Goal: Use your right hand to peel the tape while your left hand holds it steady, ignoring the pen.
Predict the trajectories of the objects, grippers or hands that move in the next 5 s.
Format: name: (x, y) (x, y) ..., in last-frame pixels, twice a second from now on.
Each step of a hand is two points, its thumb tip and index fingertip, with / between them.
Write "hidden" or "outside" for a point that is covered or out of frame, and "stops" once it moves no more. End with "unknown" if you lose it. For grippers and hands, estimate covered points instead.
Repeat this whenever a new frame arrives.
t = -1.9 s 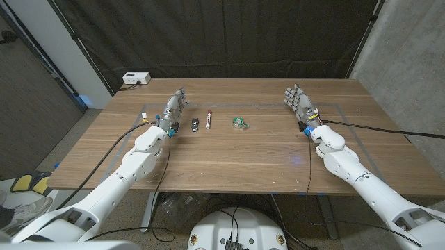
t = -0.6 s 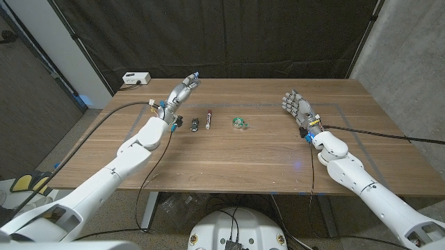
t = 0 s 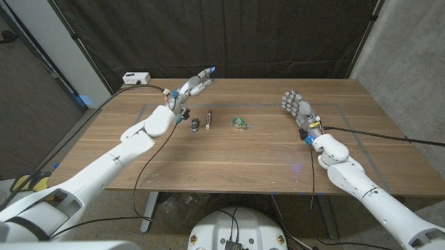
left hand: (214, 80)/(213, 69) (229, 85)/(231, 73) (233, 98)/(237, 89) (232, 107)/(238, 99) (229, 111)/(236, 103) (229, 115)/(238, 106) (229, 119)/(238, 112) (231, 122)/(237, 117) (233, 125)/(238, 121) (234, 126)/(240, 123) (236, 127)/(241, 122)

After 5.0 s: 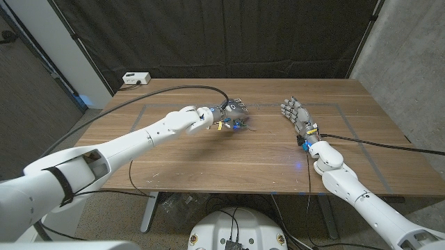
green clear tape roll: (239, 123) (243, 117) (243, 106) (240, 98) (236, 91) (235, 87) (237, 88) (239, 91) (242, 94) stops
left hand: (236, 127)/(241, 122) (241, 119)/(245, 114) (241, 109)/(244, 103) (239, 101)/(241, 94) (235, 96)/(236, 88) (235, 93)/(234, 85) (237, 94)/(236, 86) (239, 97)/(238, 88) (241, 99)/(240, 90) stops
right hand: (282, 112)/(292, 97) (282, 111)/(291, 96) (280, 109)/(288, 94) (278, 106)/(284, 93) (274, 102)/(278, 91) (272, 97)/(272, 90) (267, 94)/(265, 88) (263, 92)/(265, 85) (260, 92)/(264, 83) (258, 92)/(261, 85) (257, 93)/(258, 87)

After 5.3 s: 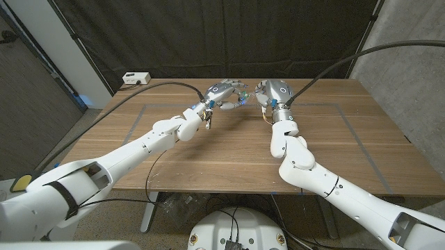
green clear tape roll: (243, 97) (243, 97) (243, 94) (246, 95) (243, 101) (244, 100) (244, 98) (241, 91) (233, 82) stops
left hand: (243, 102)/(241, 92) (243, 102)/(241, 92) (243, 101)/(242, 91) (244, 101)/(243, 92) (242, 106)/(241, 97) (243, 105)/(241, 96) (242, 104)/(241, 94) (240, 97)/(238, 89) (234, 89)/(230, 81) stops
right hand: (256, 93)/(257, 88) (257, 93)/(254, 90) (259, 92)/(258, 87) (262, 90)/(261, 85) (268, 85)/(268, 80) (269, 86)/(269, 80) (271, 87)/(271, 80) (272, 88)/(272, 78) (270, 89)/(271, 79) (267, 90)/(269, 79) (264, 91)/(267, 78)

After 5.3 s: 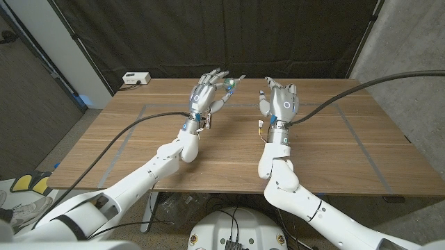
green clear tape roll: (229, 84) (235, 88) (238, 89) (238, 90) (240, 92) (242, 96) (243, 97) (243, 99) (244, 102) (246, 108) (245, 109)
left hand: (232, 91)/(227, 84) (236, 94)/(232, 87) (237, 96)/(235, 89) (237, 97)/(236, 90) (238, 99)/(237, 91) (240, 102)/(239, 94) (242, 104)/(240, 95) (243, 106)/(240, 97) (245, 109)/(241, 100) (247, 116)/(243, 106) (246, 117)/(243, 107)
right hand: (261, 92)/(266, 78) (257, 90)/(260, 76) (254, 91)/(256, 80) (251, 92)/(252, 86) (250, 92)/(250, 86) (252, 89)/(251, 82) (253, 87)/(252, 81) (253, 87)/(252, 80) (253, 85)/(253, 78) (254, 83)/(254, 76) (255, 82)/(254, 73)

